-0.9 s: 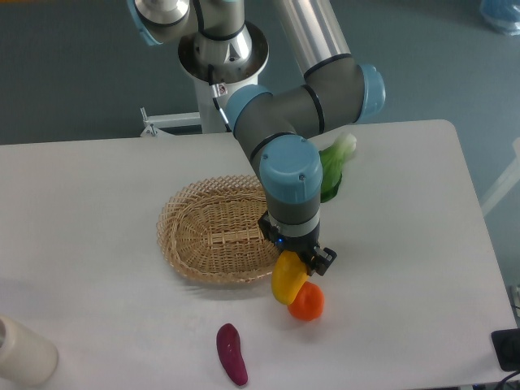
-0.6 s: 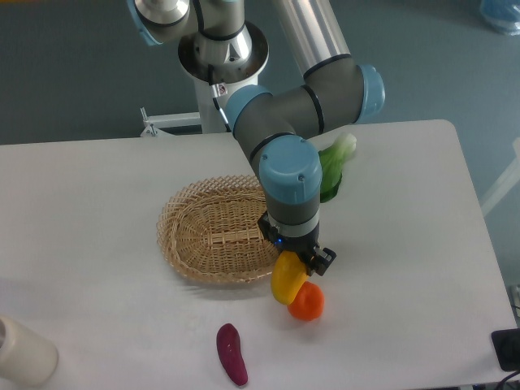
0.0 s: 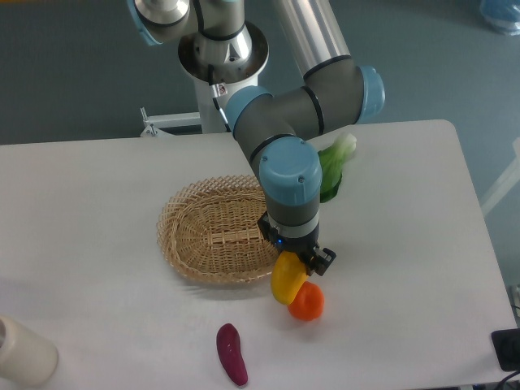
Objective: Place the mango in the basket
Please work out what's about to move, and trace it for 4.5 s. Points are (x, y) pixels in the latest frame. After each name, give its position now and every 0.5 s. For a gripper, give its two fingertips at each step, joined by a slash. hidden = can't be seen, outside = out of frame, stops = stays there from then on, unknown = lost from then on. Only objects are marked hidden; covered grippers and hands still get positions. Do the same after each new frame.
yellow mango: (294, 273) (288, 269) (275, 254) (246, 241) (232, 235) (229, 235) (225, 235) stops
gripper: (307, 269)/(288, 255) (303, 266)/(284, 253) (289, 253)/(272, 240) (259, 239)/(244, 224) (236, 232)/(222, 216) (238, 236)/(215, 208) (253, 243)/(226, 214) (292, 257)/(260, 228) (316, 266)/(280, 238) (336, 265)/(301, 234)

